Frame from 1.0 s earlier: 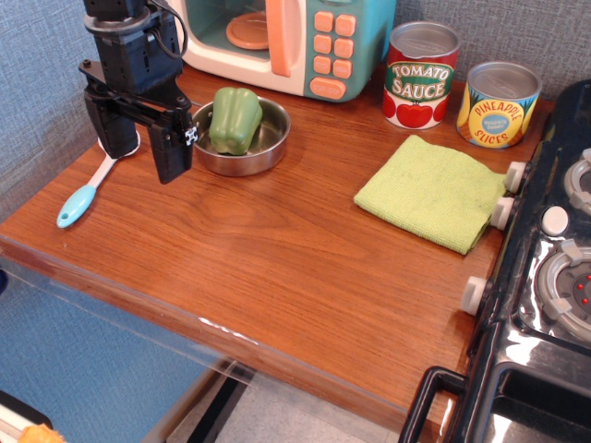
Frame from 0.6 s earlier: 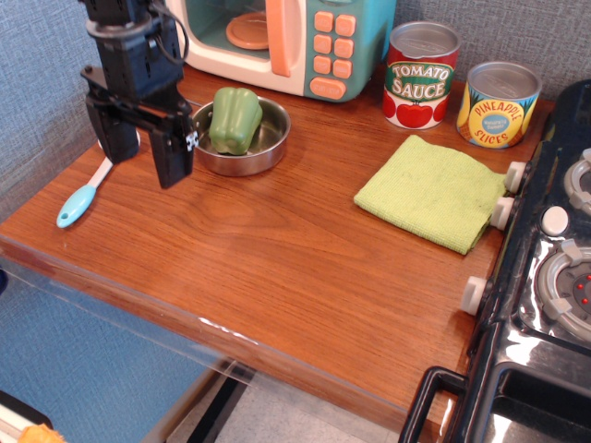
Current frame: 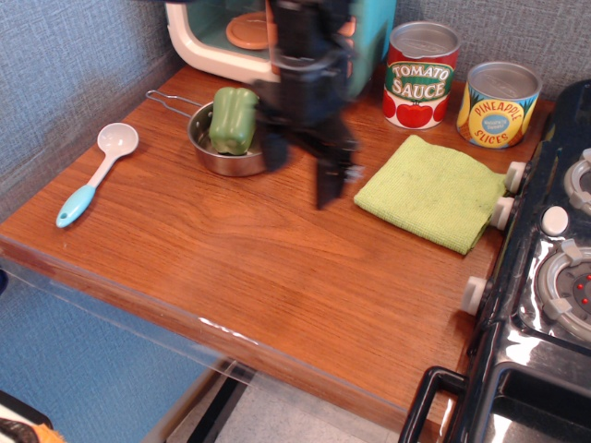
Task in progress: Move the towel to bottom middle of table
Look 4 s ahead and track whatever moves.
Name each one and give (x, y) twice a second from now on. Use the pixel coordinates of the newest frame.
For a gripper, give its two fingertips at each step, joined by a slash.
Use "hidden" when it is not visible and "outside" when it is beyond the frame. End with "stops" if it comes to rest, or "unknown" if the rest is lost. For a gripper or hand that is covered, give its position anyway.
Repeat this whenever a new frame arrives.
yellow-green folded towel: (434, 193) (434, 193) (434, 193) (434, 193) (434, 193) (357, 243) (280, 293) (275, 289) (275, 289)
black robot gripper: (274, 170)/(324, 207) (346, 166)/(400, 197) (397, 172)/(454, 196) (402, 184)/(457, 209) (404, 186)/(457, 212) (327, 229)/(379, 261) (251, 271)/(301, 309) (251, 248)/(305, 283) (264, 197)/(322, 228)

